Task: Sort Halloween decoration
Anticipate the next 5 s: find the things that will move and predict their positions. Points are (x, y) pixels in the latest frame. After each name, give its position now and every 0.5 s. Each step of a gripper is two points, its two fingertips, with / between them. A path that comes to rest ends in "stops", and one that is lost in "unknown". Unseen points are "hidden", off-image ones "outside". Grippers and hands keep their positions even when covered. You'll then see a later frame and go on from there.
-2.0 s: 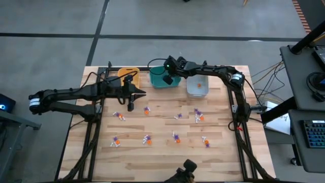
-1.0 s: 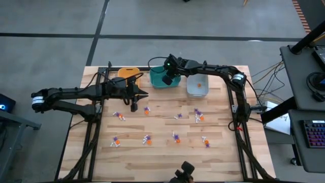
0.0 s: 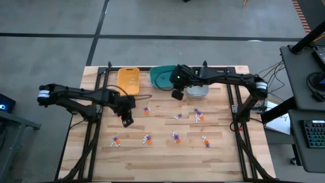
robot's left gripper: (130, 119)/(130, 120) (123, 135)/(124, 136) (117, 140)/(120, 144) (116, 140)/(120, 144) (116, 140)/(120, 144) (119, 141)/(122, 144) (119, 142)/(122, 145) (118, 142)/(122, 145) (119, 142)/(121, 145) (119, 143)/(121, 144) (122, 141)/(123, 143)
robot's right gripper: (174, 85)/(175, 83) (177, 95)/(178, 93) (175, 104)/(175, 102) stops

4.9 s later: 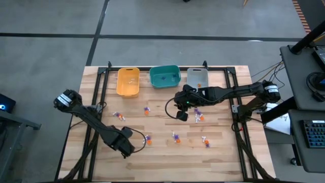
orange toy pumpkin: hidden hidden hidden (175, 83) (187, 77) (190, 81) (191, 84) (190, 86) (191, 87) (193, 86) (195, 85)
robot's left gripper: (120, 142)/(121, 144) (133, 132)/(134, 134) (156, 104)/(157, 106) (176, 80)/(177, 81) (190, 74)/(190, 76) (193, 77)/(194, 79) (192, 84)/(192, 85) (191, 85)/(191, 87) (190, 84)/(192, 87) (189, 80)/(190, 84) (175, 83)/(175, 87)
robot's right gripper: (175, 105)/(175, 103) (180, 106)/(181, 104) (186, 104)/(186, 102) (188, 102)/(188, 100) (187, 101)/(187, 98) stops

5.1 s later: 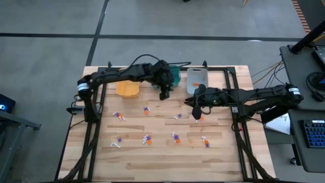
robot's left gripper: (171, 86)/(172, 90) (159, 96)/(159, 99) (163, 101)/(164, 104) (170, 103)/(170, 106) (171, 104)/(171, 107) (162, 96)/(162, 100) (157, 94)/(157, 97) stops
robot's right gripper: (184, 103)/(185, 101) (182, 106)/(183, 104) (184, 111)/(185, 110) (190, 114)/(191, 113) (185, 113)/(185, 111) (180, 113)/(180, 111) (179, 116)/(180, 111) (179, 119)/(180, 113) (180, 118)/(180, 114) (179, 116)/(179, 115) (179, 114)/(179, 114)

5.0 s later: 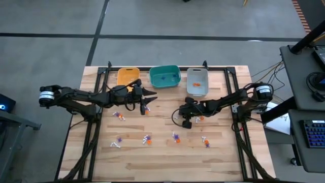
purple toy spider: (179, 113) hidden hidden hidden hidden (162, 80) stops
robot's left gripper: (157, 94)/(157, 97) (157, 93)/(157, 97) (156, 92)/(157, 96) (156, 92)/(157, 95) (156, 93)/(157, 96) (156, 94)/(157, 97) (155, 96)/(156, 99) (140, 106)/(142, 108) (122, 112)/(124, 113) (120, 113)/(122, 115) (118, 113)/(122, 116)
robot's right gripper: (179, 114)/(179, 114) (176, 106)/(176, 106) (170, 88)/(170, 88) (166, 74)/(166, 74) (163, 73)/(163, 73) (163, 74)/(164, 73) (164, 76)/(166, 73) (165, 81)/(167, 78) stops

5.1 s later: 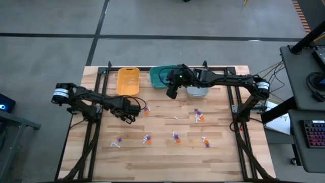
orange toy pumpkin: hidden hidden hidden hidden hidden hidden (153, 104) (160, 101) (165, 107) (166, 112) (166, 113)
robot's left gripper: (118, 114)/(122, 116) (119, 114)/(123, 116) (119, 114)/(123, 117) (120, 115)/(122, 117) (121, 115)/(123, 116) (130, 108)/(132, 110) (150, 103)/(151, 105) (163, 96)/(163, 98) (167, 90)/(167, 93) (163, 105)/(163, 108) (167, 108)/(166, 115)
robot's right gripper: (165, 84)/(166, 81) (165, 84)/(166, 82) (165, 84)/(166, 82) (165, 84)/(166, 81) (165, 84)/(166, 82) (164, 91)/(165, 88) (166, 99)/(167, 96) (178, 99)/(178, 96) (182, 100)/(182, 97) (179, 102)/(180, 100) (179, 102)/(180, 100)

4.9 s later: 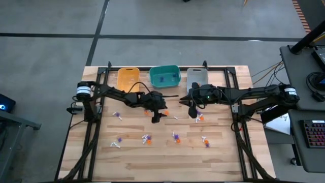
orange toy pumpkin: (167, 113) (166, 113) (167, 112) (175, 102) (184, 92) (193, 82) stops
robot's left gripper: (167, 109)/(166, 116) (167, 109)/(167, 116) (167, 111)/(167, 113) (174, 105)/(174, 107) (189, 82)/(190, 84) (194, 79)/(194, 80) (194, 78)/(194, 80) (193, 77)/(194, 81) (189, 68)/(190, 72) (172, 69)/(174, 74) (155, 79)/(156, 84)
robot's right gripper: (179, 102)/(180, 100) (179, 102)/(180, 100) (179, 102)/(180, 100) (180, 104)/(180, 102) (182, 109)/(182, 107) (182, 110)/(182, 107) (182, 110)/(182, 108) (182, 110)/(182, 108) (183, 110)/(183, 108) (185, 113)/(185, 111) (181, 114)/(181, 113)

